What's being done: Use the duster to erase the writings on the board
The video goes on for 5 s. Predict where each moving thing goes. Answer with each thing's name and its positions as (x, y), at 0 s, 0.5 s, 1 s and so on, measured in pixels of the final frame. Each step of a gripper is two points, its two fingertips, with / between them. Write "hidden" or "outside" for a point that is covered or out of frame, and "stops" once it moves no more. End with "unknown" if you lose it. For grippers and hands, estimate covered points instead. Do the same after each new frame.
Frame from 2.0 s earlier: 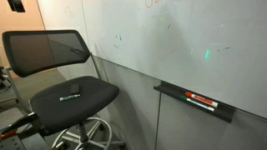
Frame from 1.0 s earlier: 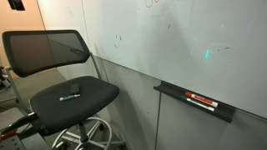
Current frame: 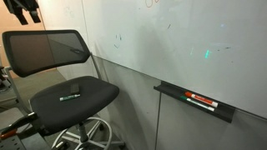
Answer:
gripper: (38, 23)/(27, 25) (49, 37)/(32, 40) (61, 47)/(44, 51) (67, 57)/(50, 63) (67, 67)/(51, 72) (72, 77)/(57, 84) (79, 82)/(66, 88) (83, 82)/(72, 88) (83, 82)/(71, 88) (83, 80)/(71, 85) (82, 82)/(69, 86)

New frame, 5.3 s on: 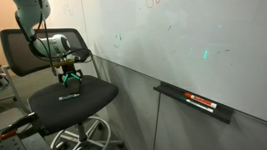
black duster: (75, 89) (74, 89) (74, 89) (75, 84) (83, 73) (92, 62) (101, 54) (110, 48) (115, 45) (116, 45) (115, 47)
gripper: (80, 84)/(68, 88) (80, 89)/(67, 92) (79, 91)/(71, 93) (79, 87)/(72, 89) (87, 73)/(80, 76) (97, 61)/(92, 64) (105, 51)/(100, 55) (115, 45)/(111, 50) (119, 40)/(116, 46) (119, 43)/(116, 48) (112, 53)/(109, 58)

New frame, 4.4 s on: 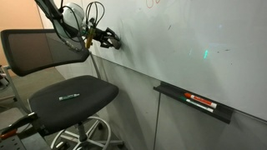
black duster: (116, 44) (115, 46) (114, 48) (116, 50) (120, 50) (123, 51) (120, 51) (116, 52) (117, 52) (119, 51) (122, 48)
gripper: (119, 41)/(116, 47) (113, 51)/(110, 57) (114, 50)/(111, 55) (120, 46)/(117, 52) (123, 48)/(121, 54) (126, 48)/(124, 54) (123, 48)/(121, 54) (116, 50)/(114, 56) (118, 49)/(116, 55) (121, 48)/(119, 55) (124, 45)/(123, 52)

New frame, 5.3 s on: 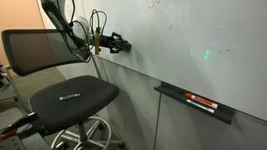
black duster: (125, 46) (132, 44) (124, 41) (119, 45) (114, 48) (114, 49) (117, 49) (121, 48) (120, 48) (118, 45) (117, 43)
gripper: (127, 42)/(126, 50) (134, 40)/(133, 48) (126, 38)/(125, 45) (119, 41)/(118, 48) (115, 45)/(114, 51) (116, 46)/(114, 52) (119, 45)/(118, 52) (124, 45)/(123, 52) (122, 45)/(121, 52) (119, 42)/(118, 49) (123, 39)/(121, 46)

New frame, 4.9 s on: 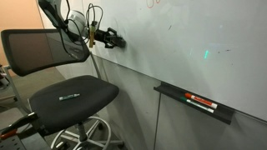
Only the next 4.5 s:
black duster: (120, 42) (109, 47) (81, 51) (70, 53) (61, 60) (58, 70) (58, 79) (65, 81) (71, 86) (73, 87)
gripper: (122, 39)/(121, 46) (114, 44)/(110, 52) (85, 50)/(80, 56) (77, 51)/(72, 56) (69, 58)/(63, 62) (61, 72)/(54, 75) (64, 77)/(58, 80) (70, 80)/(64, 83) (73, 79)/(64, 84) (73, 79)/(63, 84)

